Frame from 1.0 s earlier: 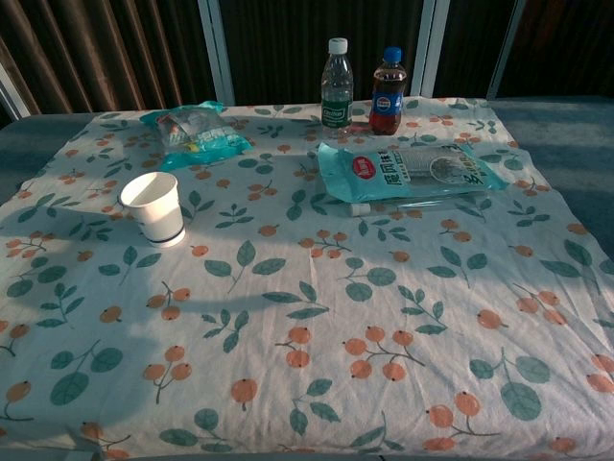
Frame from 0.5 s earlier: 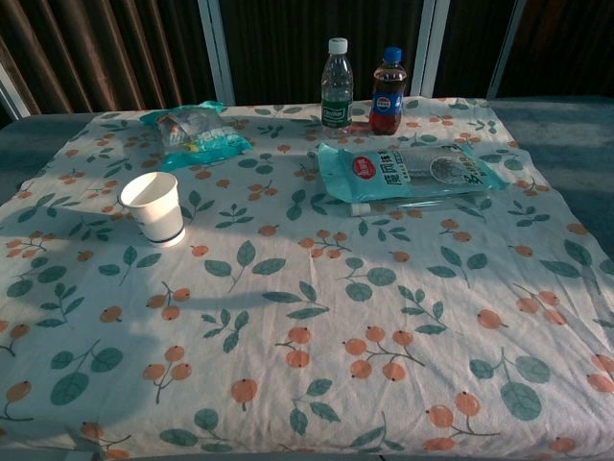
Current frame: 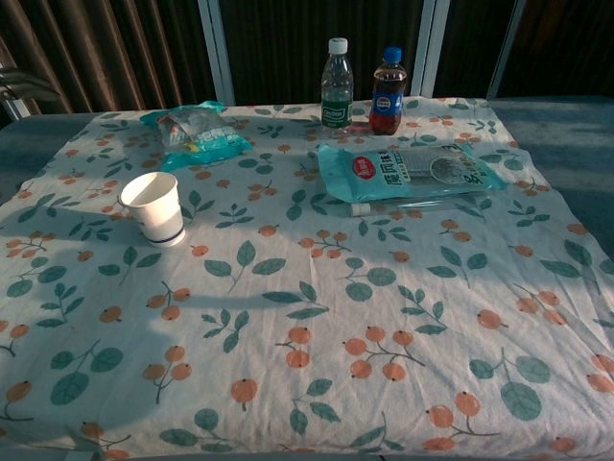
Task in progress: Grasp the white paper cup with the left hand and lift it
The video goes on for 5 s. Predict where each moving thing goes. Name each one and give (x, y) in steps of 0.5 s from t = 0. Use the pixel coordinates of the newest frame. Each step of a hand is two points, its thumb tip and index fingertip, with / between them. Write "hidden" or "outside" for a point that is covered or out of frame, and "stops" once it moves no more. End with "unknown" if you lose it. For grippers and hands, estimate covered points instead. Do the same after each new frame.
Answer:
white paper cup: (155, 208) (155, 208) (155, 208) (155, 208) (154, 207) (159, 205) (177, 210) (176, 205) (162, 222) (159, 227) (159, 227)
left robot hand: (0, 168)/(59, 97) (136, 200)/(208, 130) (162, 221)/(232, 171) (148, 222)/(215, 180) (137, 215)/(198, 181) (149, 207)/(186, 186) (163, 210)/(192, 189) (158, 208)/(180, 184) (146, 223)/(174, 179) (135, 227)/(182, 168) (144, 240)/(202, 183)

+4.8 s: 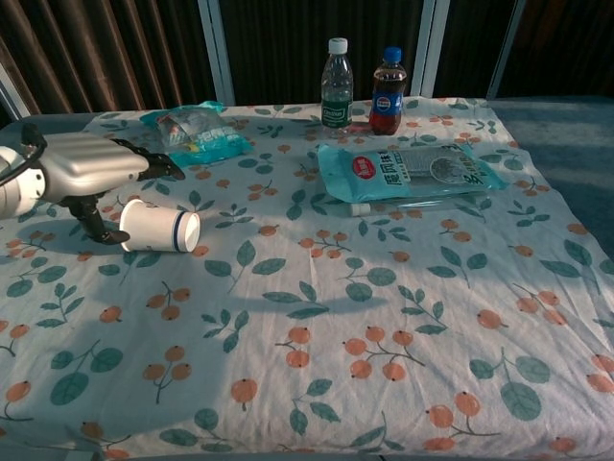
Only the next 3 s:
white paper cup: (159, 227) (159, 227) (159, 225) (164, 214) (172, 188) (165, 191) (152, 210)
left robot hand: (129, 236)/(184, 177) (167, 245)/(228, 193) (164, 245)/(210, 209) (172, 230)/(206, 199) (177, 191)/(198, 156) (166, 188)/(179, 150) (152, 211)/(161, 171)

